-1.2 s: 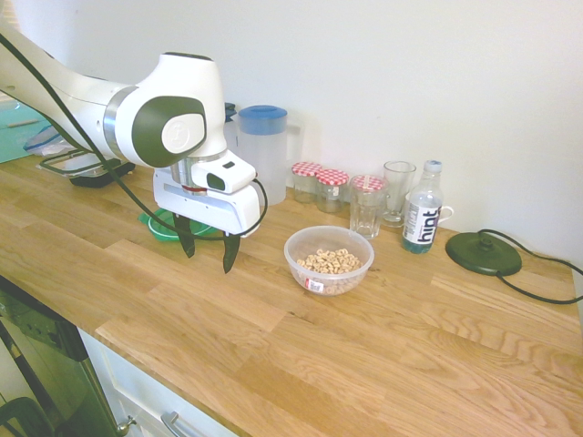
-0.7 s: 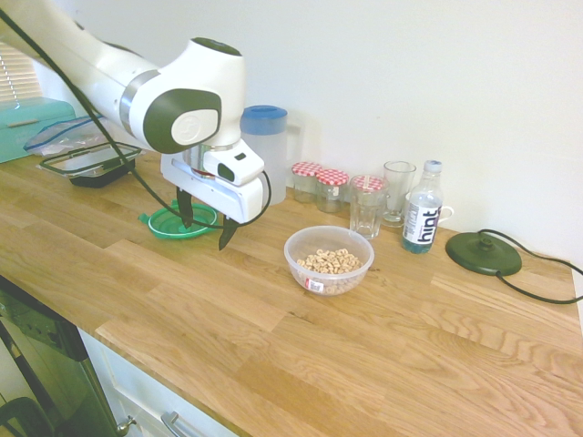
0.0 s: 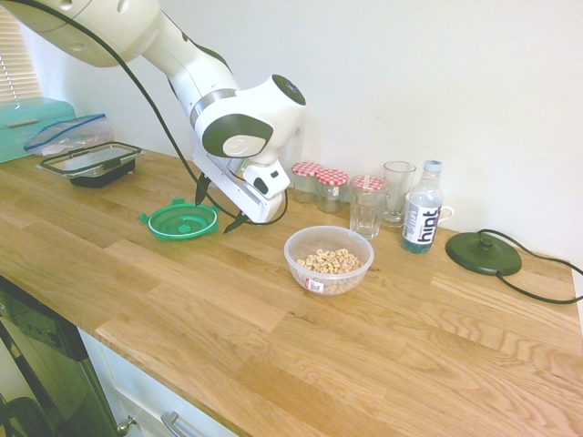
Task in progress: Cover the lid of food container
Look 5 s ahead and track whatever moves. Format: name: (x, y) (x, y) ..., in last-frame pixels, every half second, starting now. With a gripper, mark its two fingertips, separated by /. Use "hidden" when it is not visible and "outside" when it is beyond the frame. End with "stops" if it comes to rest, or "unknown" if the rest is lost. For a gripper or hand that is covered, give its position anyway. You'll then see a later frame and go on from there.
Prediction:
green lid with white handle: (182, 221) (182, 221) (181, 221) (180, 220) (177, 218) (176, 214) (201, 191) (239, 159) (280, 141) (329, 166) (372, 187)
gripper: (227, 231)/(203, 205) (216, 233)/(195, 207) (208, 231)/(192, 201) (203, 234)/(192, 210) (199, 230)/(194, 219) (197, 226)/(197, 224) (203, 188)/(202, 187) (241, 137)/(239, 137) (304, 91)/(302, 92) (350, 130)/(348, 132) (360, 139)/(360, 142)

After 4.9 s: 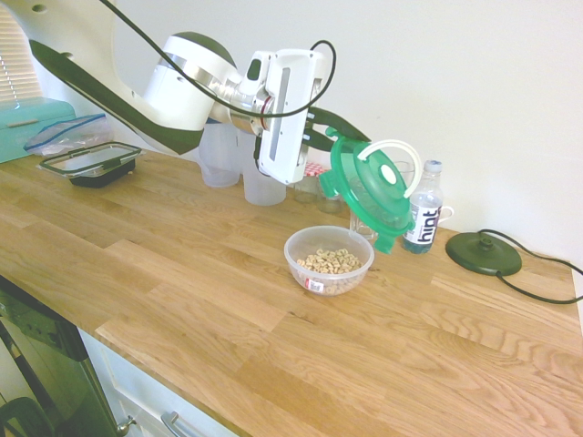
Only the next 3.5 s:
green lid with white handle: (372, 187) (368, 196) (347, 215) (336, 222) (327, 229) (322, 233) (317, 239) (315, 245)
clear plastic bowl of cereal: (329, 260) (329, 260) (329, 260) (329, 260) (317, 259) stops
gripper: (360, 139)/(359, 142) (358, 160)/(357, 163) (333, 176)/(332, 178) (318, 184)/(318, 186) (312, 192)/(312, 194) (307, 191)/(305, 201) (297, 183)/(290, 206) (278, 179)/(255, 205)

